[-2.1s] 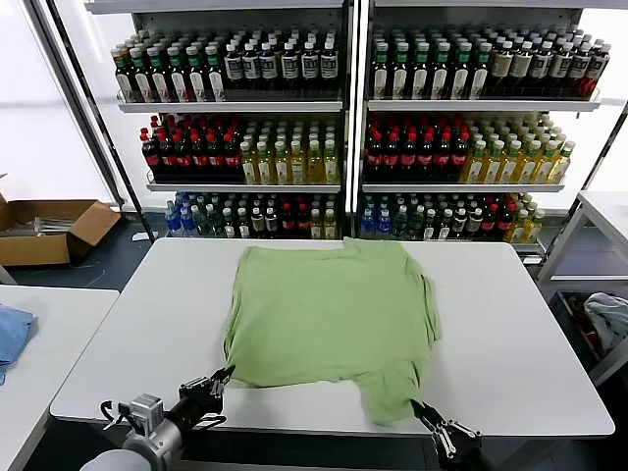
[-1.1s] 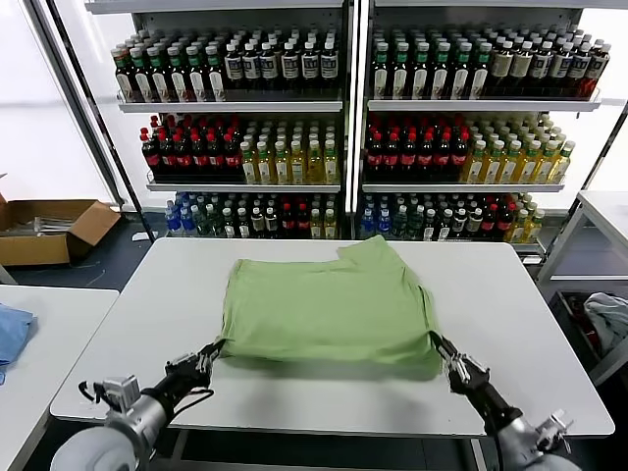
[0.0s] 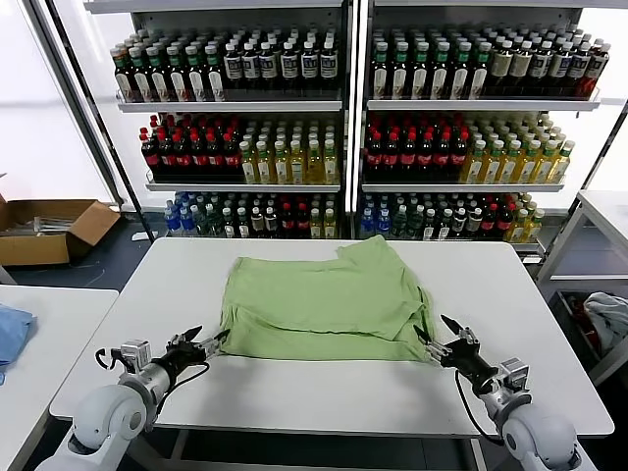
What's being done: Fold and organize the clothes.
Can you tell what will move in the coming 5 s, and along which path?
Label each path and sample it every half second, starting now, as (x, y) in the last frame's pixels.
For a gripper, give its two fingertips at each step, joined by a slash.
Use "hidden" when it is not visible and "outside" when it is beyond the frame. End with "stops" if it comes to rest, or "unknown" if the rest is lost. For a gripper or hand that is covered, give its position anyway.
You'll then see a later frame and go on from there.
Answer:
green polo shirt: (330, 306) (330, 307) (331, 310) (327, 330) (324, 350) stops
robot's left gripper: (202, 332)/(231, 335) (218, 347)/(236, 348) (228, 351)/(230, 352) (215, 381)/(217, 381) (187, 392)/(201, 394) (173, 362)/(208, 367) (188, 318)/(220, 324) (203, 294)/(231, 299) (211, 291)/(239, 296) (226, 303)/(242, 306) (235, 299)/(237, 299)
robot's right gripper: (445, 322)/(415, 332) (434, 343)/(416, 349) (423, 354)/(420, 355) (431, 378)/(428, 379) (448, 390)/(432, 395) (465, 325)/(431, 337) (431, 281)/(402, 291) (405, 269)/(379, 278) (394, 271)/(369, 279) (381, 279)/(370, 282) (374, 276)/(373, 276)

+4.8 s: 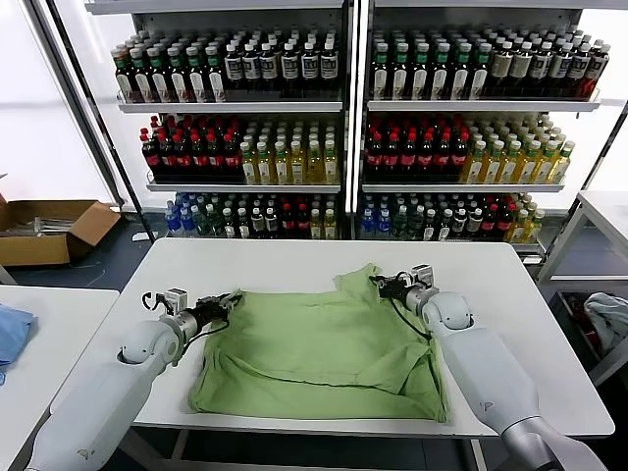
green polo shirt: (323, 352) (323, 352) (322, 357) (321, 375) (323, 380) (323, 380) (325, 380) (325, 380) (279, 374) (221, 360) (223, 358)
robot's left gripper: (233, 301)/(240, 303) (235, 290)/(236, 290) (220, 298)/(222, 298) (216, 338)/(218, 339) (195, 351)/(206, 354) (174, 358)/(209, 361) (195, 376)/(219, 376) (210, 382)/(213, 382) (170, 354)/(172, 354) (100, 309)/(102, 309) (190, 300)/(193, 301)
robot's right gripper: (374, 280)/(372, 281) (376, 270)/(374, 270) (398, 286)/(396, 286) (415, 342)/(413, 342) (441, 353)/(428, 355) (486, 342)/(452, 348) (493, 337)/(456, 343) (493, 335)/(457, 341) (488, 325)/(451, 332) (487, 317)/(451, 325) (484, 318)/(448, 326)

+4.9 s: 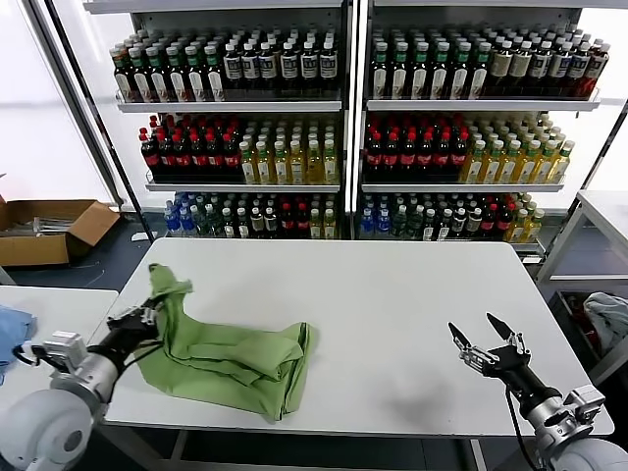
green polo shirt: (220, 357) (236, 364) (244, 367) (244, 367) (244, 367) (246, 367) (250, 366) (223, 358) (141, 339) (110, 324) (187, 340)
robot's left gripper: (172, 296)/(175, 296) (251, 333)/(256, 334) (286, 350)/(312, 355) (201, 321)/(238, 321) (172, 333)/(209, 332) (175, 346)/(209, 345) (200, 354)/(217, 354) (190, 344)/(193, 344) (68, 317)/(73, 316) (91, 288)/(96, 287) (229, 312)/(233, 311)

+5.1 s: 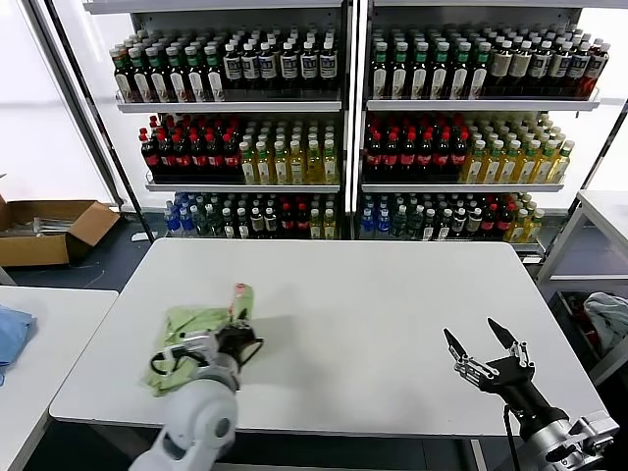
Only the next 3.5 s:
green polo shirt: (197, 342) (272, 343) (293, 350) (293, 349) (302, 346) (357, 341) (363, 341) (363, 341)
robot's left gripper: (245, 313)/(248, 312) (320, 317)/(328, 316) (304, 293)/(330, 285) (248, 278)/(279, 272) (221, 274)/(253, 269) (210, 275)/(243, 269) (197, 280)/(233, 277) (180, 290)/(221, 293)
robot's right gripper: (487, 322)/(445, 331) (473, 325)/(432, 334) (426, 332)/(390, 339) (358, 358)/(330, 368) (357, 358)/(349, 361) (419, 344)/(410, 348) (459, 314)/(427, 325) (518, 316)/(478, 321)

